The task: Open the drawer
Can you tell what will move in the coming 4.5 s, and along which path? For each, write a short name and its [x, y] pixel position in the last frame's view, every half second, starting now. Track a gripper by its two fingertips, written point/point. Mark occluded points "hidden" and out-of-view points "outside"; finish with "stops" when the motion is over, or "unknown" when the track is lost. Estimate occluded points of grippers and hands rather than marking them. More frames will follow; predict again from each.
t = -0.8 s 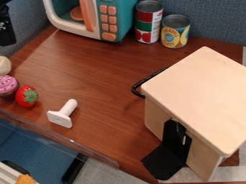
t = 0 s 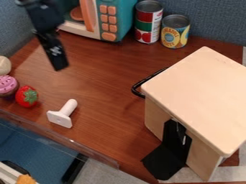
wooden drawer with red front: [194, 109] [194, 109] [194, 109] [194, 109] [190, 106] [180, 97] [171, 89] [162, 82] [160, 81] [160, 81]
black robot gripper: [52, 61]/[62, 69] [92, 66]/[107, 76] [121, 73]/[140, 83] [135, 81]/[151, 88] [138, 81]/[144, 83] [129, 67]/[133, 69] [123, 59]/[126, 60] [117, 52]/[121, 53] [95, 33]/[104, 37] [75, 16]/[89, 23]

